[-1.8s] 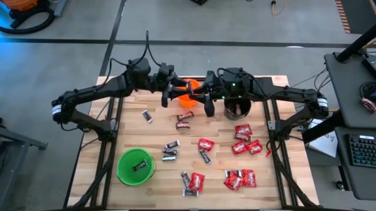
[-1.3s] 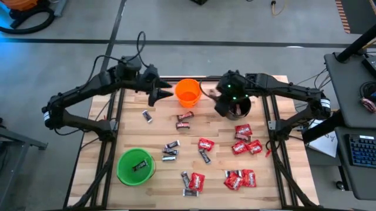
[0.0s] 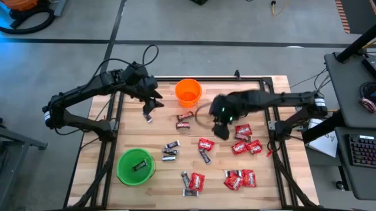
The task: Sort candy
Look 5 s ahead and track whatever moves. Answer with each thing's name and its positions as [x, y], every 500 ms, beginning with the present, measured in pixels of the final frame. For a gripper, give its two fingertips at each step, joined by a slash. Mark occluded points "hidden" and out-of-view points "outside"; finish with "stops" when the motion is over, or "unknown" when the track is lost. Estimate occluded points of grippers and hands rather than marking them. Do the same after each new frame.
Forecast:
red candy packet: [206, 144] [206, 144] [206, 144] [205, 143] [203, 135] hidden hidden hidden hidden [188, 100] [188, 100]
robot's left gripper: [162, 99]/[164, 106] [163, 107]/[162, 113] [158, 108]/[157, 115] [157, 106]/[156, 113] [155, 109]/[155, 115] [151, 119]/[155, 122] [149, 117]/[154, 119] [149, 116]/[155, 117] [148, 114]/[156, 115] [145, 112]/[153, 114] [144, 114]/[152, 115]
robot's right gripper: [212, 131]/[213, 123] [209, 150]/[209, 142] [207, 151]/[208, 143] [207, 148]/[207, 146] [199, 128]/[199, 128] [190, 91]/[190, 91] [191, 88]/[192, 88] [190, 90]/[193, 87] [196, 88]/[200, 84] [200, 88]/[204, 84] [201, 90]/[205, 85]

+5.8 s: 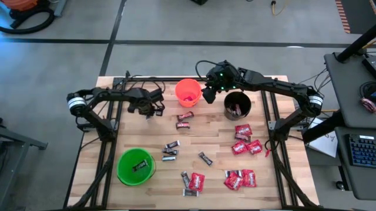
black and silver candy bar: [147, 114] [153, 112] hidden [135, 159] [139, 162] [141, 168] [143, 172] stops
robot's left gripper: [149, 114]/[150, 114] [155, 113]/[156, 114] [138, 142]/[138, 142] [133, 161]/[133, 161] [136, 160]/[136, 161] [137, 162]/[136, 165] [142, 155]/[139, 161] [159, 125]/[157, 130] [171, 104]/[170, 108] [176, 103]/[176, 107] [174, 106]/[174, 110]
robot's right gripper: [201, 90]/[205, 85] [203, 91]/[207, 87] [202, 96]/[205, 92] [206, 106]/[209, 102] [215, 110]/[218, 108] [221, 128]/[223, 126] [237, 148]/[243, 144] [237, 150]/[247, 145] [234, 153]/[242, 148] [233, 153]/[239, 150] [233, 151]/[234, 150]

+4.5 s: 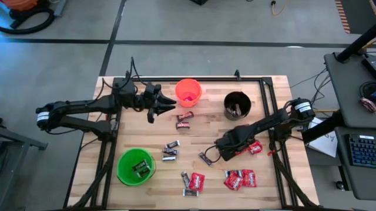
red candy packet: [239, 149] [239, 149] hidden [200, 112] [193, 98] [186, 84] [188, 85] [189, 86] [188, 90] [186, 95] [186, 96]
robot's left gripper: [176, 103]/[176, 107] [174, 106]/[174, 110] [163, 118]/[164, 120] [159, 125]/[160, 126] [160, 109]/[162, 111] [158, 104]/[160, 106] [158, 101]/[160, 103] [160, 103]/[163, 104] [160, 103]/[163, 104] [160, 103]/[163, 105] [163, 106]/[164, 109]
robot's right gripper: [233, 153]/[239, 150] [233, 151]/[234, 150] [215, 139]/[215, 139] [194, 107]/[195, 107] [184, 86]/[184, 85] [182, 84]/[182, 83] [187, 88]/[187, 88] [187, 88]/[187, 87] [187, 88]/[188, 85] [188, 91]/[191, 86] [199, 102]/[202, 97]

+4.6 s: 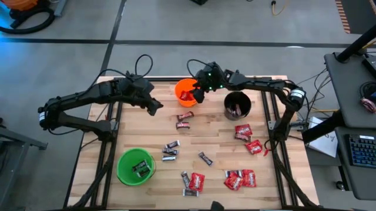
brown candy bar: [243, 138] [243, 138] [243, 138] [243, 138] hidden hidden [243, 140] [235, 129] [222, 110] [225, 103] [233, 104]
robot's right gripper: [190, 91]/[192, 86] [204, 107]/[208, 102] [221, 132]/[225, 126] [238, 144]/[238, 137] [244, 140]/[245, 134] [242, 139]/[243, 133] [242, 139]/[243, 134] [240, 140]/[240, 139] [219, 122]/[219, 121] [232, 95]/[233, 95] [236, 100]/[238, 98]

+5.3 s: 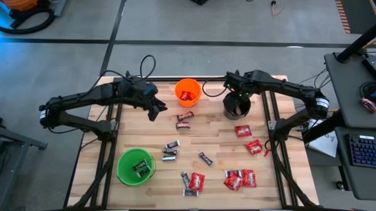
robot's left gripper: [166, 106]/[167, 109] [174, 121]/[175, 124] [173, 136]/[175, 140] [176, 140]/[178, 146] [174, 141]/[176, 147] [174, 140]/[176, 145] [176, 142]/[176, 144] [180, 135]/[180, 136] [169, 126]/[169, 127] [144, 143]/[144, 145] [137, 158]/[137, 159]
robot's right gripper: [235, 100]/[239, 97] [233, 99]/[238, 95] [230, 98]/[235, 94] [230, 98]/[234, 94] [230, 98]/[234, 94] [230, 98]/[234, 94] [230, 98]/[234, 94] [230, 98]/[234, 94] [228, 100]/[233, 96] [227, 103]/[232, 99] [225, 109]/[230, 105]

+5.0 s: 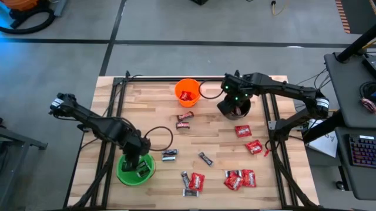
red candy packet: [254, 147] [254, 147] [254, 147] [254, 147] [254, 148] [252, 148] [246, 147] [240, 147] [229, 137] [210, 113] [191, 89]
robot's left gripper: [137, 158]/[137, 159] [138, 158]/[137, 164] [146, 143]/[145, 148] [167, 127]/[166, 130] [175, 123]/[174, 127] [176, 122]/[175, 125] [176, 119]/[176, 123] [177, 120]/[176, 123] [177, 119]/[176, 123] [175, 119]/[174, 122] [171, 120]/[170, 122]
robot's right gripper: [225, 109]/[230, 105] [229, 112]/[234, 109] [238, 122]/[244, 119] [243, 140]/[249, 137] [251, 147]/[257, 144] [247, 150]/[253, 147] [248, 149]/[250, 148] [247, 149]/[247, 149] [217, 135]/[217, 135] [196, 93]/[196, 93] [187, 82]/[187, 82]

